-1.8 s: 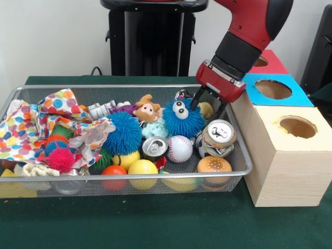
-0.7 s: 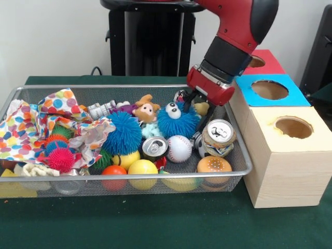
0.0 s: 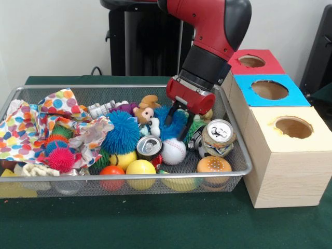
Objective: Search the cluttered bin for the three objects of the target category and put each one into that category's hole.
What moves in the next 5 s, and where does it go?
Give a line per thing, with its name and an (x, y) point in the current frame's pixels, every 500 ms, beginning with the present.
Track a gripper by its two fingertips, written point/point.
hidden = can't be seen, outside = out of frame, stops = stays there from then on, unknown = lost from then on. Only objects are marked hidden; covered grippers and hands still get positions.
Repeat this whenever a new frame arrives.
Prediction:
blue spiky ball with eyes: (169, 123) (170, 123) (165, 120) (147, 116) (141, 114) (141, 115) (141, 115) (136, 115) (125, 115) (120, 115) (120, 115)
blue spiky ball: (120, 132) (122, 131) (121, 130) (119, 127) (118, 125) (118, 126) (119, 127) (117, 129) (114, 132) stops
brown and purple plush monkey: (138, 110) (139, 108) (139, 107) (144, 104) (146, 103) (146, 103) (146, 103) (146, 104) (146, 106) stops
small polka-dot paper: (62, 110) (62, 110) (62, 110) (62, 110) (62, 110) (62, 110) (62, 110) (59, 110) (53, 110) stops
gripper: (176, 137)/(164, 129) (172, 132)/(172, 132) (165, 129)/(165, 129) (128, 119)/(128, 119) (101, 101)/(101, 101) (99, 106)/(99, 106) (101, 112)/(101, 112) (80, 109)/(80, 109) (62, 102)/(62, 102) (66, 104)/(66, 104) (71, 106)/(71, 106)

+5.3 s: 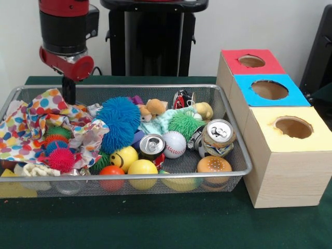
blue spiky ball with eyes: (120, 115) (104, 112) (87, 108) (75, 106) (81, 107) stops
blue spiky ball: (114, 133) (112, 131) (117, 126) (120, 123) stops
small polka-dot paper: (53, 110) (51, 106) (55, 110) (58, 113) (59, 114) (59, 114) (60, 115) (58, 124) (54, 133) (45, 138) (40, 139)
large polka-dot paper: (23, 134) (23, 134) (23, 134) (23, 134) (23, 134) (23, 134) (23, 134) (21, 136) (18, 138) (13, 143) (11, 143)
crumpled polka-dot paper: (89, 143) (89, 144) (90, 142) (90, 141) (90, 141) (90, 141) (90, 141) (90, 145) (88, 148) (81, 147) (81, 144)
multicolored spiky caterpillar toy: (59, 148) (59, 148) (59, 148) (59, 148) (59, 148) (59, 148) (59, 148) (58, 151) (56, 153) (51, 155) (49, 155)
gripper: (65, 102)/(65, 102) (50, 89)/(50, 89) (39, 85)/(39, 85) (38, 86)/(38, 86) (46, 92)/(33, 85) (46, 94)/(32, 86) (60, 110)/(46, 104) (74, 129)/(59, 124) (64, 145)/(48, 141) (55, 150)/(36, 148) (48, 149)/(39, 148)

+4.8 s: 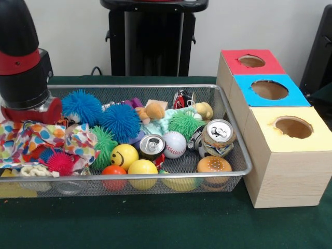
small polka-dot paper: (43, 139) (37, 140) (42, 135) (69, 121) (97, 106) (81, 100) (71, 87) (82, 71) (81, 59) (82, 54) (99, 55)
large polka-dot paper: (11, 143) (9, 144) (11, 144) (21, 143) (34, 142) (27, 136) (23, 122) (29, 108) (27, 96) (29, 89) (43, 90)
crumpled polka-dot paper: (79, 146) (82, 141) (89, 142) (101, 148) (102, 151) (104, 151) (102, 151) stops
multicolored spiky caterpillar toy: (50, 155) (48, 155) (49, 155) (69, 151) (95, 144) (72, 142) (63, 127) (74, 110) (72, 99) (72, 94) (88, 95)
gripper: (52, 150)/(36, 148) (39, 150)/(39, 150) (39, 144)/(39, 144) (69, 132)/(69, 132) (78, 121)/(78, 121) (54, 114)/(54, 114) (50, 96)/(50, 96) (62, 81)/(62, 81) (55, 70)/(55, 70) (55, 62)/(55, 62) (77, 65)/(77, 65)

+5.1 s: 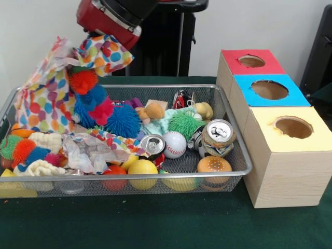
small polka-dot paper: (103, 56) (125, 56) (138, 54) (145, 49) (148, 48) (150, 49) (148, 46) (144, 51) (141, 51) (138, 48) (135, 44)
large polka-dot paper: (46, 90) (69, 90) (82, 87) (87, 82) (90, 80) (91, 81) (88, 79) (72, 136) (50, 146) (46, 144) (46, 144)
crumpled polka-dot paper: (101, 151) (101, 151) (101, 151) (101, 151) (101, 151) (101, 151) (101, 151) (105, 153) (108, 154) stops
multicolored spiky caterpillar toy: (91, 95) (111, 95) (121, 93) (126, 89) (128, 87) (130, 89) (127, 86) (108, 139) (100, 159) stops
gripper: (77, 65)/(77, 65) (98, 65)/(98, 65) (109, 63)/(109, 63) (114, 56)/(114, 56) (117, 55)/(117, 55) (119, 57)/(119, 57) (116, 54)/(116, 54) (123, 59)/(104, 45) (121, 57)/(102, 43) (117, 53)/(98, 38) (117, 52)/(102, 40)

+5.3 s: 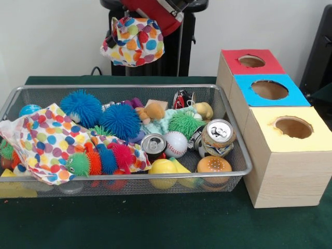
small polka-dot paper: (133, 42) (135, 42) (143, 51) (149, 61) (151, 69) (152, 72) (153, 74) (158, 105) (162, 148) stops
gripper: (111, 46)/(111, 46) (114, 46)/(114, 46) (121, 54)/(121, 54) (129, 64)/(129, 64) (130, 74)/(130, 74) (131, 77)/(131, 77) (132, 79)/(132, 79) (144, 87)/(126, 75) (146, 88)/(128, 77) (118, 95)/(99, 83) (72, 99)/(53, 88)

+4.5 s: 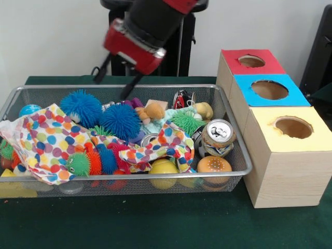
gripper: (124, 94)/(105, 82) (74, 99)/(54, 88) (75, 99)/(56, 88) (83, 106)/(65, 96) (91, 115)/(72, 107) (93, 119)/(74, 112) (85, 124)/(66, 118) (72, 128)/(54, 123) (76, 134)/(57, 130) (65, 138)/(65, 138) (70, 140)/(70, 140)

